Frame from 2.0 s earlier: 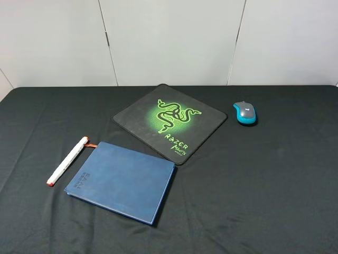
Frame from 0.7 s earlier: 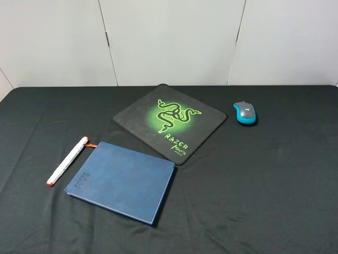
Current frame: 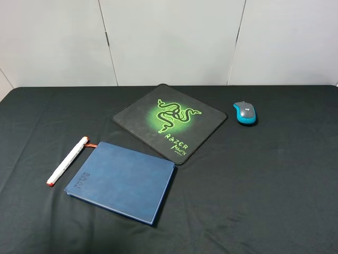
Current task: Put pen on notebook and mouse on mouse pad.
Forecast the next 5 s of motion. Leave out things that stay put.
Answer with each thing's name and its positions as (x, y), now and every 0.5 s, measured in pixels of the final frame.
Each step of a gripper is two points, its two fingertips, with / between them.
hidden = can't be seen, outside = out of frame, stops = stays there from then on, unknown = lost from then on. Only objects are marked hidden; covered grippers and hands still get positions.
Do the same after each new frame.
white pen with orange ends: (68, 161) (68, 161) (68, 161) (68, 161) (68, 161) (68, 161) (66, 161) (62, 159) (60, 156) (49, 147) (52, 143)
left gripper: outside outside (55, 150)/(10, 150) (69, 159)/(28, 158) (76, 162)/(39, 160) (78, 164)/(51, 160) (71, 161)/(62, 158) (67, 159)/(59, 157) (66, 156)/(57, 154) (56, 147)/(47, 144) (58, 143)/(50, 139)

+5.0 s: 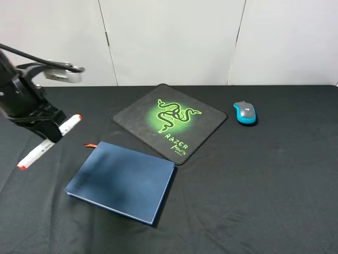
white pen with orange ends: (50, 142) (72, 155) (82, 161) (101, 172) (106, 173) (112, 174) stops
left gripper: (56, 142)/(48, 138) (77, 157)/(72, 150) (81, 165)/(79, 157) (102, 176)/(100, 168) (105, 184)/(107, 162) (108, 191)/(114, 157) (108, 186)/(112, 148) (107, 172)/(104, 133) (84, 151)/(71, 105) (52, 140)/(32, 89) outside

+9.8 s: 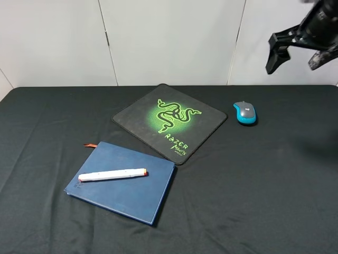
teal and gray mouse: (245, 113) (245, 113) (245, 113) (245, 113) (245, 113) (245, 113) (245, 111) (246, 103) (219, 98) (190, 97) (181, 109)
right gripper: (268, 73)/(312, 68) (255, 86)/(293, 83) (240, 94)/(273, 92) (228, 105)/(259, 101) (229, 114)/(258, 110) (231, 118)/(258, 113) (235, 119)/(255, 112) (238, 111)/(256, 104) (211, 105)/(229, 97) (182, 104)/(199, 95) (175, 116)/(190, 107)

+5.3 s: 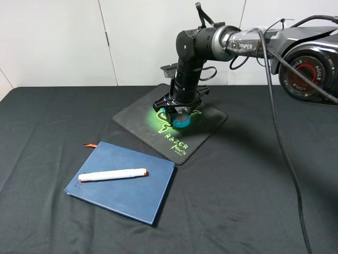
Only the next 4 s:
right gripper: (171, 123)/(185, 113) (169, 122)/(189, 111) (167, 120)/(193, 109) (177, 88)/(209, 75) (218, 90)/(257, 71) outside outside outside outside

